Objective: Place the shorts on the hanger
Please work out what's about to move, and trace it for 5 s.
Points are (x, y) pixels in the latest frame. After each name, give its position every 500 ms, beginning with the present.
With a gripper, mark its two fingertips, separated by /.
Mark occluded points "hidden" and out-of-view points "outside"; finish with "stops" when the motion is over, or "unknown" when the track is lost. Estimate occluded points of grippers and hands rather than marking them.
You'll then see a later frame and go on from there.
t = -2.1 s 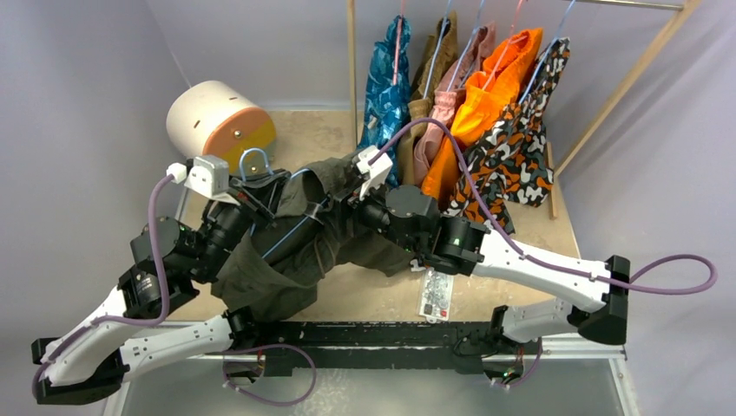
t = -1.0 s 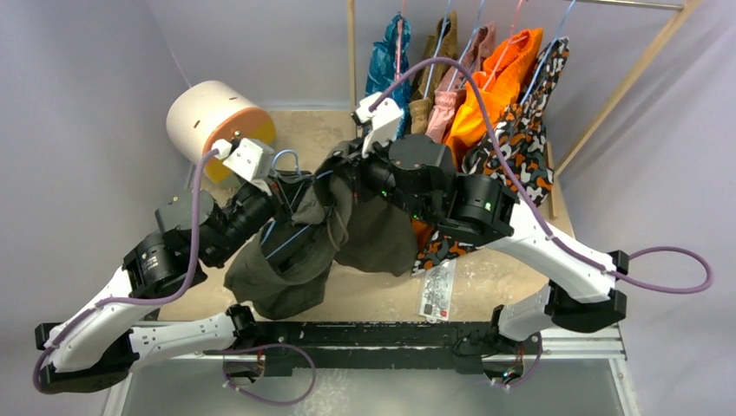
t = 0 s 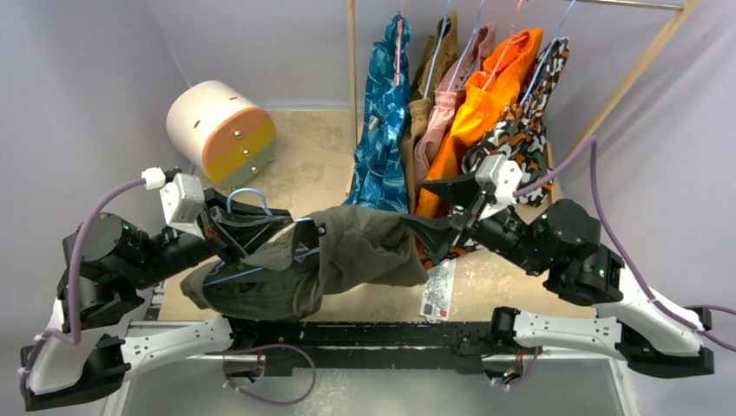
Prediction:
olive green shorts: (308, 263) (315, 269) (322, 276) (322, 276) (321, 274) (332, 267) (334, 267) (333, 272) (340, 276) (350, 279) (358, 281)
light blue wire hanger: (260, 246) (274, 248) (288, 249) (288, 249) (289, 250) (297, 249) (298, 243) (301, 240) (316, 238) (331, 243) (347, 248)
robot's left gripper: (291, 214)/(292, 215) (312, 224)/(313, 226) (322, 225)/(322, 227) (322, 225)/(322, 226) (320, 225)/(321, 227) (328, 227)/(328, 229) (327, 218)/(327, 220) (317, 214)/(318, 216) (341, 213)/(342, 215) (356, 220)/(357, 221) (332, 204)/(341, 232)
robot's right gripper: (401, 213)/(421, 182) (368, 239)/(374, 200) (357, 237)/(359, 224) (355, 235)/(356, 230) (363, 230)/(363, 229) (379, 200)/(380, 200) (373, 196)/(374, 196) (408, 216)/(420, 190) (355, 236)/(363, 206) (350, 230)/(350, 230) (368, 240)/(368, 240)

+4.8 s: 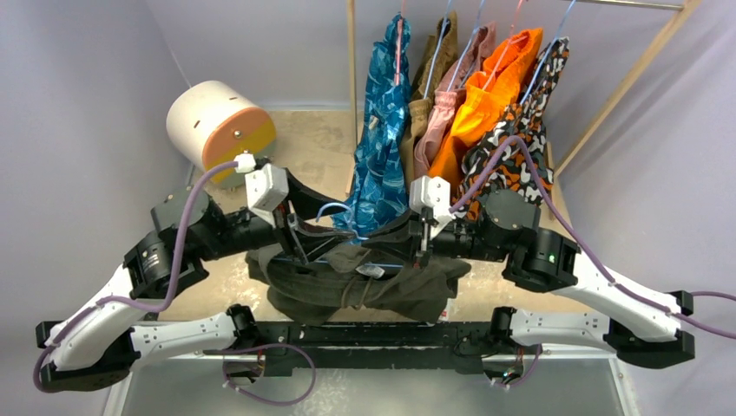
olive green shorts: (357, 282) (361, 281) (362, 283) (361, 283) (361, 281) (361, 282) (369, 278) (376, 270) (378, 265) (368, 245) (372, 239)
light blue wire hanger: (342, 247) (354, 249) (355, 252) (354, 253) (356, 251) (356, 253) (366, 245) (376, 233) (376, 226) (379, 212) (378, 215)
robot's left gripper: (347, 207)/(354, 230) (328, 213)/(336, 243) (354, 241)/(355, 246) (351, 245)/(351, 246) (354, 246)/(354, 247) (354, 248)/(355, 249) (324, 213)/(333, 242) (260, 196)/(280, 213) (302, 205)/(325, 217) (318, 207)/(319, 207) (327, 194)/(328, 195)
robot's right gripper: (362, 239)/(362, 239) (374, 241)/(374, 241) (374, 240)/(374, 240) (367, 249)/(369, 229) (348, 240)/(350, 225) (349, 240)/(350, 235) (361, 232)/(361, 231) (379, 217)/(380, 216) (378, 215)/(378, 214) (378, 210)/(378, 210) (373, 201)/(373, 200)

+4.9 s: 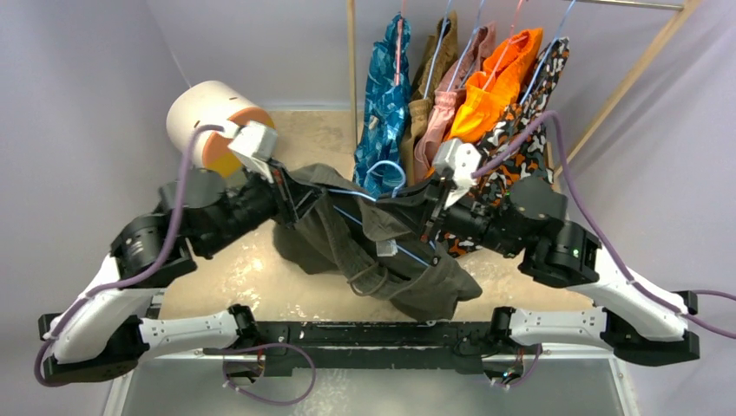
olive green shorts: (373, 239) (368, 236) (391, 247) (394, 262) (396, 276) (394, 271) (380, 181) (357, 208) (374, 249) (393, 258) (399, 265)
light blue wire hanger: (379, 215) (370, 213) (392, 217) (401, 232) (406, 244) (410, 235) (436, 155) (397, 173) (379, 206) (392, 219) (398, 229)
robot's left gripper: (325, 188)/(326, 188) (322, 182)/(322, 182) (329, 202)/(348, 213) (235, 174)/(255, 199) (333, 217)/(341, 250) (326, 231)/(330, 250) (177, 173)/(204, 199) (157, 174)/(182, 192) (177, 176)/(203, 194) (207, 171)/(233, 193) (339, 189)/(352, 224)
robot's right gripper: (376, 198)/(376, 197) (366, 195)/(366, 194) (387, 195)/(387, 195) (398, 208)/(398, 208) (396, 230)/(397, 229) (391, 231)/(391, 230) (421, 116)/(421, 116) (330, 177)/(330, 176) (400, 173)/(400, 172) (367, 194)/(367, 193) (373, 214)/(373, 213)

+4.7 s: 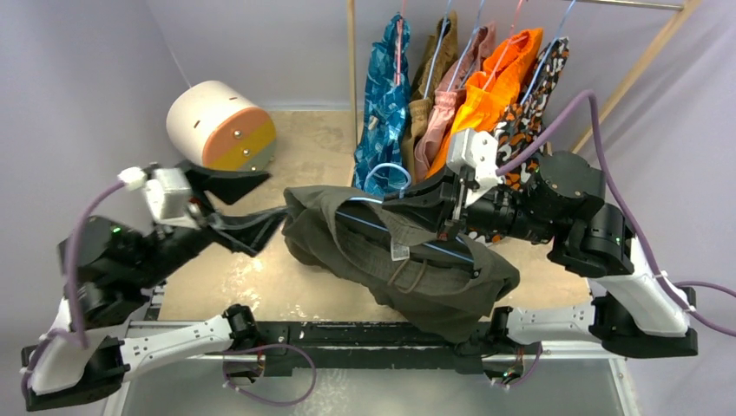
olive green shorts: (400, 260) (399, 269) (398, 276) (398, 279) (399, 283) (397, 285) (394, 285) (394, 284) (393, 283) (395, 283) (414, 281)
light blue wire hanger: (399, 222) (398, 235) (397, 244) (397, 248) (395, 252) (393, 256) (392, 256) (391, 254) (391, 252) (392, 252) (412, 251)
robot's left gripper: (271, 173)/(293, 203) (357, 196)/(367, 233) (365, 203)/(373, 236) (374, 219)/(377, 239) (371, 225)/(372, 249) (375, 235)/(375, 247) (374, 242)/(374, 244) (373, 240)/(373, 241) (374, 241)/(374, 242) (374, 241)/(374, 242) (350, 203)/(359, 238)
robot's right gripper: (382, 199)/(382, 198) (376, 224)/(376, 223) (382, 224)/(382, 223) (381, 227)/(382, 226) (378, 234)/(379, 233) (378, 238)/(378, 238) (376, 239)/(376, 238) (382, 248)/(384, 232) (384, 244)/(386, 234) (378, 238)/(378, 237) (398, 230)/(398, 230)

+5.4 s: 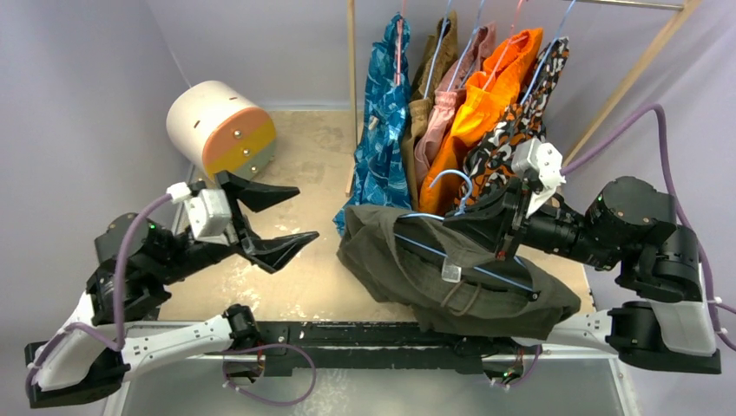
olive green shorts: (453, 272) (460, 287) (429, 268) (392, 244) (417, 236) (432, 263) (446, 269) (457, 269) (430, 272) (421, 277) (419, 287)
light blue wire hanger: (460, 241) (452, 246) (415, 221) (369, 191) (421, 192) (418, 226) (445, 227) (466, 225) (418, 224) (413, 239) (405, 251)
robot's left gripper: (301, 190)/(318, 229) (317, 170)/(344, 194) (255, 159)/(290, 160) (208, 170)/(242, 159) (236, 157)/(276, 148) (288, 120)/(327, 112) (303, 114)/(337, 110) (320, 120)/(353, 117) (317, 102)/(352, 96) (315, 106)/(344, 102) (326, 93)/(353, 94)
robot's right gripper: (441, 216)/(441, 215) (440, 220)/(440, 220) (370, 178)/(370, 178) (349, 138)/(350, 138) (432, 160)/(432, 159) (394, 204)/(394, 203) (441, 204)/(441, 204) (460, 193)/(460, 193) (410, 202)/(410, 202) (398, 212)/(398, 212) (391, 228)/(392, 228)

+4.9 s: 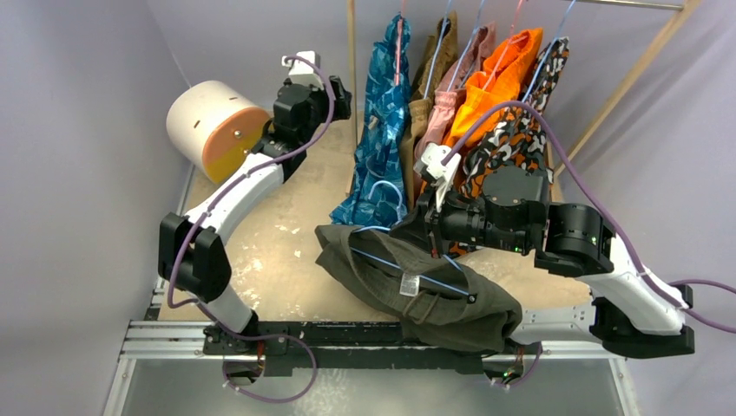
light blue wire hanger: (405, 251) (406, 251) (417, 251) (416, 249) (415, 247) (416, 247) (420, 251) (421, 254) (413, 255) stops
wooden clothes rack: (489, 92) (489, 92) (489, 92) (472, 95) (455, 99) (440, 102) (431, 106) stops
blue patterned shorts: (378, 142) (378, 142) (378, 142) (367, 147) (355, 152) (345, 157) (337, 161) (332, 164) (332, 164) (333, 164) (349, 175)
brown shorts: (425, 101) (425, 101) (425, 101) (412, 108) (398, 114) (386, 120) (379, 125) (373, 129) (373, 129) (373, 129) (384, 124)
pink shorts: (449, 106) (449, 106) (449, 106) (435, 111) (422, 116) (412, 121) (405, 125) (400, 128) (399, 128) (399, 128) (414, 126)
orange shorts: (476, 121) (476, 121) (476, 121) (465, 123) (454, 126) (445, 129) (438, 131) (433, 133) (432, 133) (432, 133) (442, 131)
orange camouflage shorts: (503, 164) (503, 164) (503, 164) (496, 162) (489, 160) (483, 158) (478, 158) stops
robot's left gripper: (321, 95)/(348, 94) (340, 87)/(365, 90) (345, 79)/(358, 81) (346, 80)/(351, 81) (324, 94)/(329, 94) (296, 118)/(302, 117) (283, 129)/(294, 126) (266, 125)/(294, 115) (300, 102)/(317, 97) (338, 103)/(355, 99) (379, 95)/(392, 93)
robot's right gripper: (391, 228)/(391, 228) (392, 228)/(392, 228) (402, 228)/(403, 227) (408, 226)/(408, 226) (405, 222)/(406, 222) (402, 223)/(402, 223) (410, 229)/(410, 229) (411, 229)/(411, 229) (400, 232)/(400, 232) stops

